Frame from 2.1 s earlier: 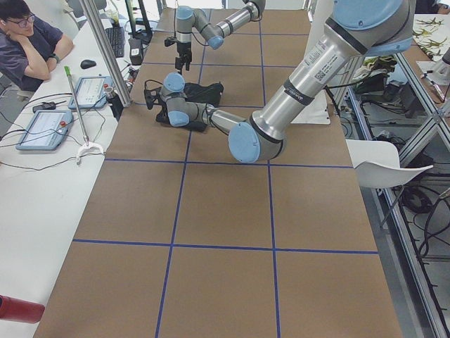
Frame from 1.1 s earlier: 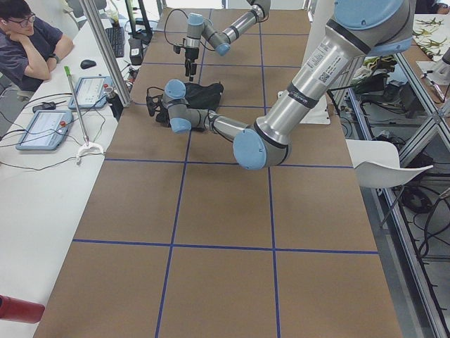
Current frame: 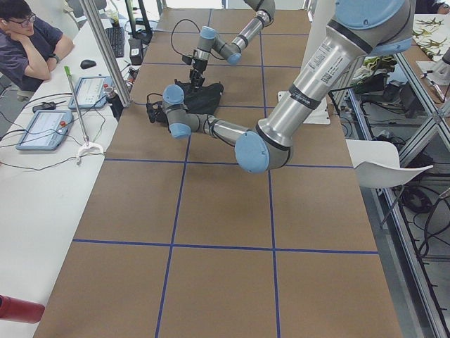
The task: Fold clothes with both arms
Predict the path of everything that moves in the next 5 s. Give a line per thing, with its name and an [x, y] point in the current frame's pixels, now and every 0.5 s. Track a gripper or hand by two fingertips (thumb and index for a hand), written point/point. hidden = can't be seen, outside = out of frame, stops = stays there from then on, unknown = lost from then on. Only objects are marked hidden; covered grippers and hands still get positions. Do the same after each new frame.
hand on the left: [13, 34]/[4, 25] [13, 34]/[4, 25] [13, 34]/[4, 25] [13, 34]/[4, 25] [13, 34]/[4, 25] [13, 34]/[4, 25] [13, 33]/[4, 26] [14, 33]/[5, 27] [16, 33]/[10, 28] [19, 33]/[18, 29] [27, 38]/[30, 37]

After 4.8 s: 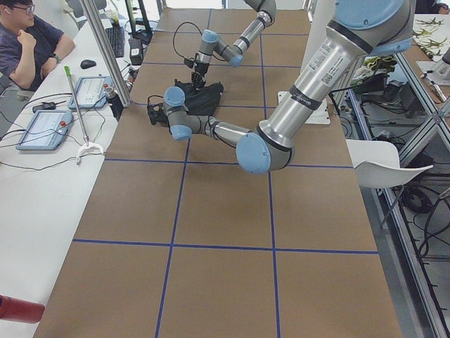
hand on the left: [20, 34]/[22, 30] [38, 46]/[42, 48] [51, 55]/[55, 60] stops
robot's right gripper: [198, 93]/[195, 90] [198, 93]/[197, 92] [196, 91]/[196, 91] [194, 87]/[194, 87] [194, 88]/[194, 88] [192, 86]/[192, 85] [196, 87]/[190, 82] [200, 90]/[194, 85] [201, 91]/[197, 87] [202, 92]/[199, 89] [202, 92]/[201, 90]

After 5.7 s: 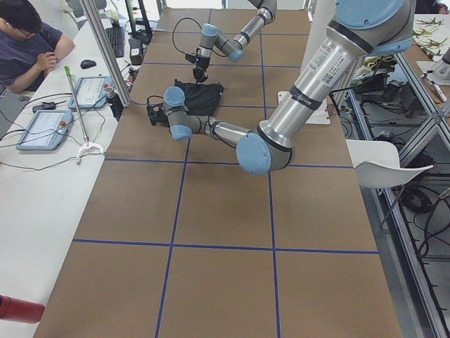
robot's left gripper: [172, 130]/[167, 114] [172, 130]/[167, 114] [172, 129]/[168, 113] [173, 129]/[168, 113] [169, 122]/[165, 105] [152, 137]/[154, 119] [137, 182]/[146, 164] [136, 206]/[148, 186] [145, 214]/[157, 195] [148, 229]/[160, 209] [156, 250]/[170, 229]
robot's right gripper: [199, 87]/[199, 87] [195, 81]/[195, 81] [193, 81]/[193, 81] [189, 77]/[188, 75] [185, 68]/[180, 61] [182, 47]/[181, 41] [192, 27]/[190, 19] [199, 18]/[197, 11] [206, 18]/[204, 12] [216, 16]/[215, 10] [222, 11]/[222, 5]

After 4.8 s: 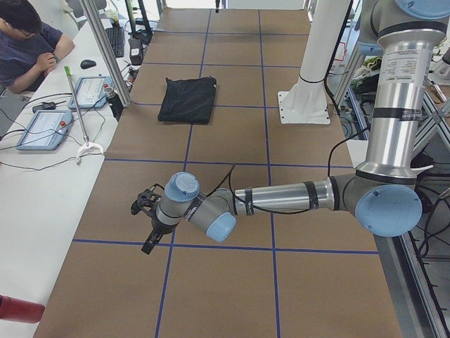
robot's left gripper: [148, 247]/[163, 227] [173, 245]/[185, 223] [188, 247]/[200, 224] [194, 251]/[205, 227] [198, 248]/[208, 224] [199, 245]/[208, 220] [196, 243]/[205, 219] [187, 242]/[198, 218] stops
robot's right gripper: [219, 13]/[219, 7] [227, 7]/[228, 2] [231, 6]/[231, 1] [230, 6]/[231, 1] [231, 7]/[232, 2] [231, 7]/[232, 3] stops

